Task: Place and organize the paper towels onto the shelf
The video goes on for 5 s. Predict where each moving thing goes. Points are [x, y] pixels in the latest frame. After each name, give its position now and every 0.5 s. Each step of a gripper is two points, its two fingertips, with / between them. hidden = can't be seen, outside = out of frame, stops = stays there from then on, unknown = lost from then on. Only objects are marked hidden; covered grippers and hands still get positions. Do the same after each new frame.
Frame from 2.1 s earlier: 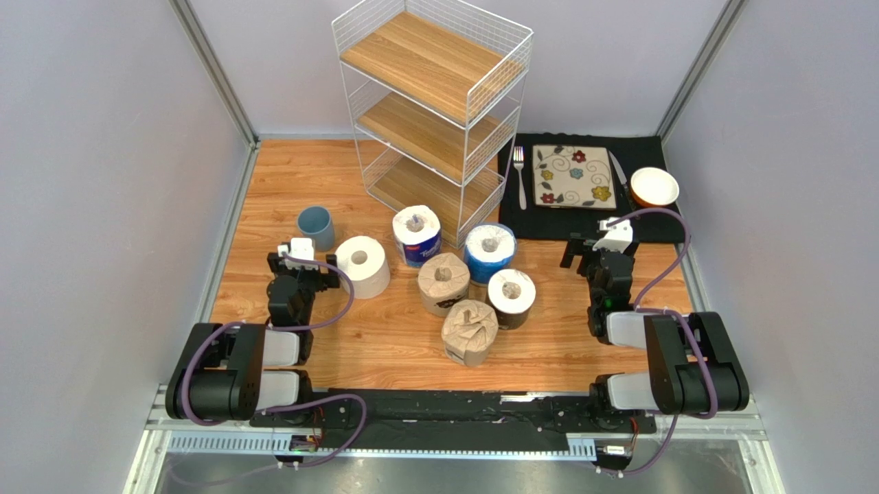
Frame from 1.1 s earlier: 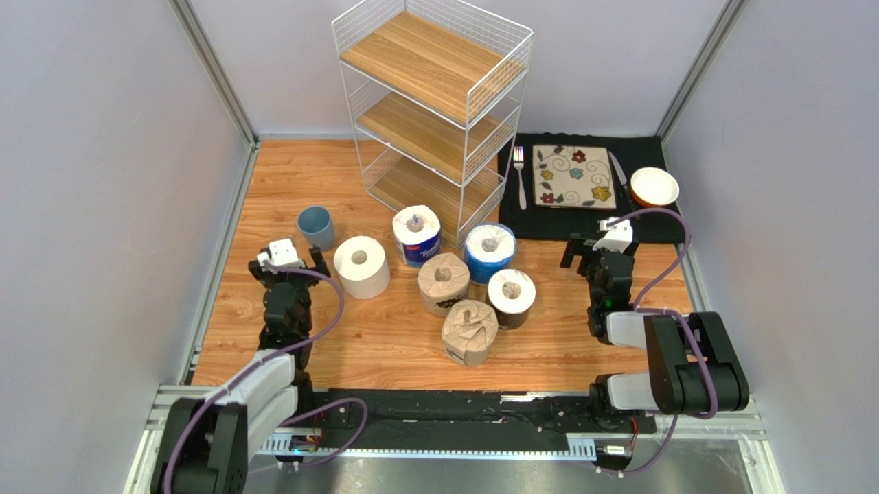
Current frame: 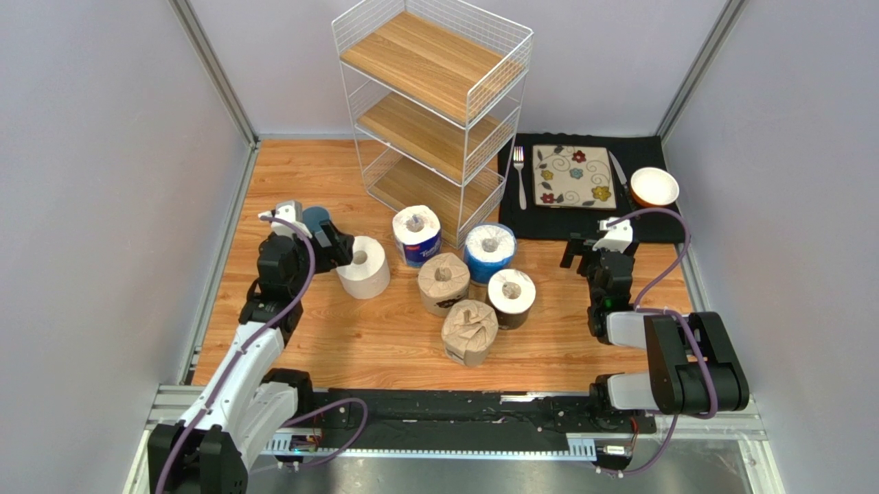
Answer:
plain white paper roll: [363, 266] [363, 266] [364, 266] [364, 266] [365, 266] [366, 266] [367, 264] [367, 259] [363, 218] [371, 191] [391, 188]
robot's left gripper: [318, 243]/[350, 236] [314, 253]/[348, 246] [318, 266]/[351, 259] [320, 264]/[353, 257] [338, 257]/[356, 255] [339, 257]/[362, 256] [348, 255]/[361, 255] [343, 249]/[358, 248] [337, 209]/[353, 207] [346, 183]/[361, 182] [375, 177]/[389, 177]

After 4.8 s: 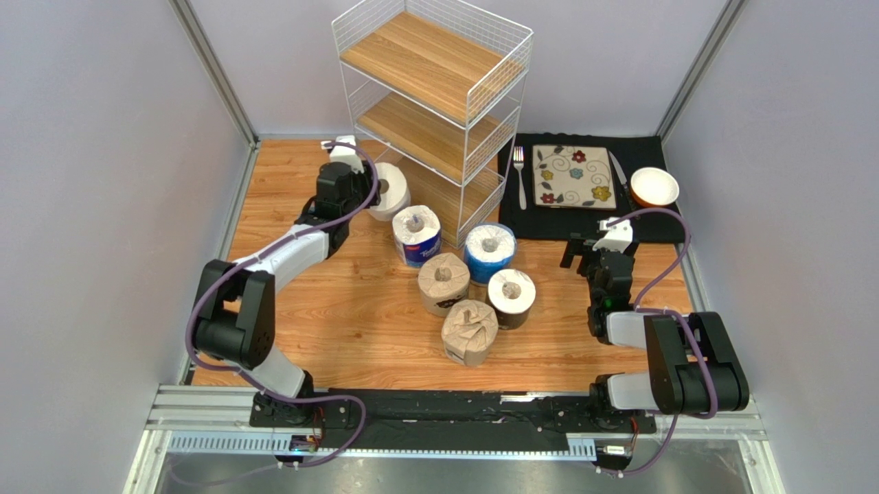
plain white paper roll: [386, 191] [400, 183] [402, 184] [407, 183] stops
paper roll in dark blue and white wrapper: [416, 235] [416, 235] [416, 235] [416, 235] [416, 235] [416, 235] [417, 235] [418, 235] [418, 234] [418, 232] [420, 209]
robot's left gripper: [364, 183]/[379, 182] [380, 174]/[394, 172] [382, 178]/[396, 176] [385, 176]/[402, 172] [383, 179]/[406, 172] [369, 191]/[394, 183] [389, 216]/[413, 211] [395, 224]/[417, 221] [401, 220]/[414, 219] [400, 220]/[412, 218] [402, 195]/[414, 193]

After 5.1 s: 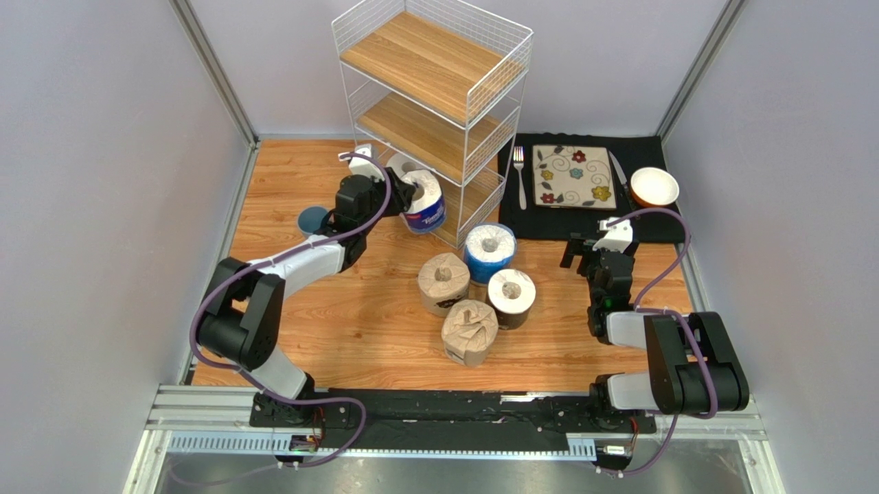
paper roll in dark blue and white wrapper: [422, 200] [427, 198] [434, 199] stops
brown paper-wrapped roll: [444, 283] [444, 283] [444, 283] [444, 283] [444, 283] [444, 283] [446, 281] [444, 277] [425, 251] [401, 145] [409, 125]
robot's left gripper: [402, 188]/[414, 186] [409, 185]/[421, 183] [415, 185]/[427, 183] [417, 187]/[432, 186] [407, 186]/[432, 184] [401, 246]/[427, 249] [418, 266]/[441, 274] [436, 261]/[444, 265] [415, 244]/[423, 248] [372, 134]/[382, 135] [387, 111]/[397, 112]

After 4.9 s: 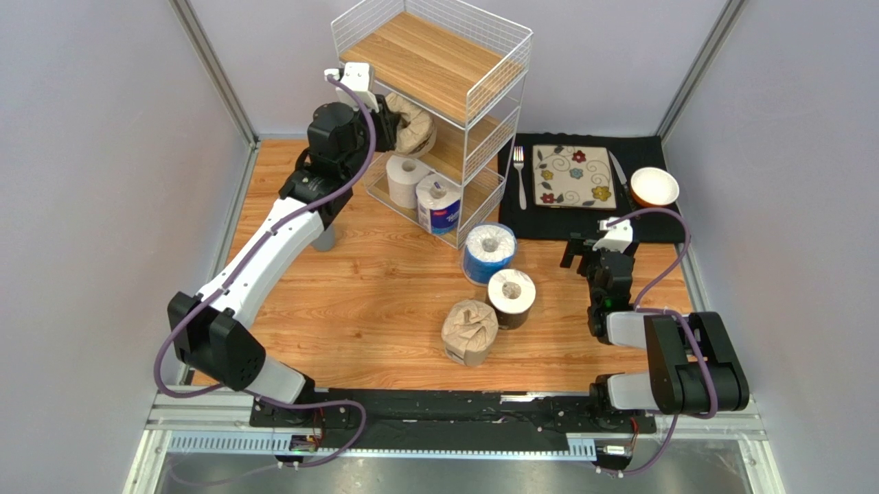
robot's left gripper: [387, 113]/[396, 114] [385, 105]/[395, 105] [378, 102]/[399, 103] [374, 99]/[401, 98] [362, 147]/[388, 150] [431, 281]/[454, 293] [439, 296]/[461, 310] [445, 300]/[466, 314] [447, 296]/[468, 311] [453, 311]/[473, 327] [459, 307]/[476, 320]

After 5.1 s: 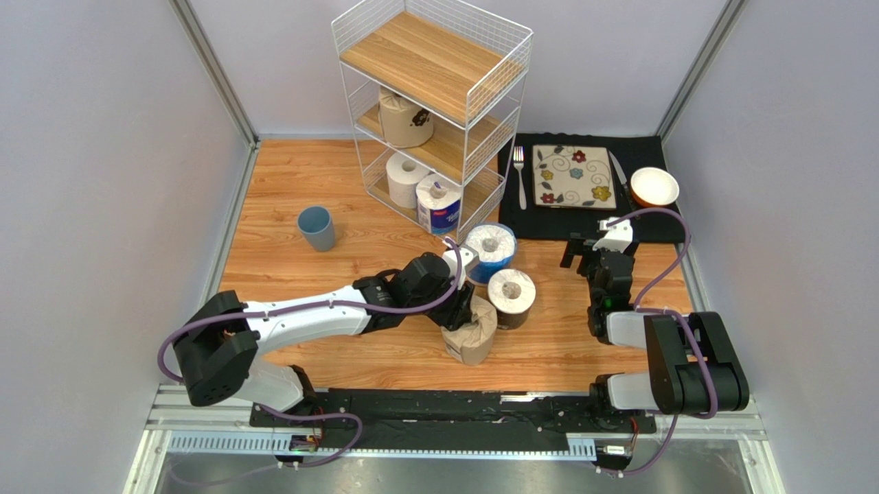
brown paper-wrapped roll: [470, 329] [452, 308] [429, 234] [406, 160] [420, 149] [428, 143] [434, 139] [438, 135] [440, 132] stops
robot's left gripper: [459, 307]/[471, 317] [440, 287]/[449, 295] [383, 191]/[398, 196] [377, 147]/[391, 150] [394, 140]/[407, 143] [402, 131]/[415, 133] [408, 127]/[420, 129] [412, 117]/[424, 118] [410, 111]/[422, 112] [401, 107]/[428, 110] [397, 106]/[426, 108]

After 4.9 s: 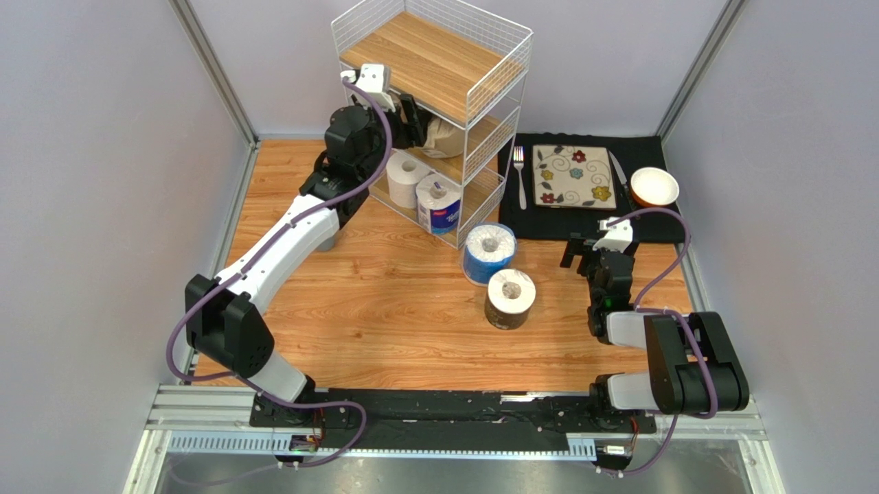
robot's left gripper: [400, 107]/[428, 110] [392, 105]/[421, 108] [361, 132]/[391, 133] [344, 130]/[372, 127] [349, 120]/[377, 118] [353, 120]/[380, 119] [358, 119]/[385, 117] [358, 123]/[384, 121] [330, 156]/[358, 151] [325, 217]/[352, 214] [335, 253]/[361, 251]
robot's right gripper: [571, 241]/[609, 246] [571, 241]/[609, 245] [571, 241]/[609, 245] [571, 241]/[609, 245] [571, 241]/[609, 245] [571, 241]/[609, 245] [571, 241]/[609, 245] [571, 241]/[609, 245] [571, 241]/[609, 245] [595, 183]/[635, 198] [539, 215]/[573, 227]

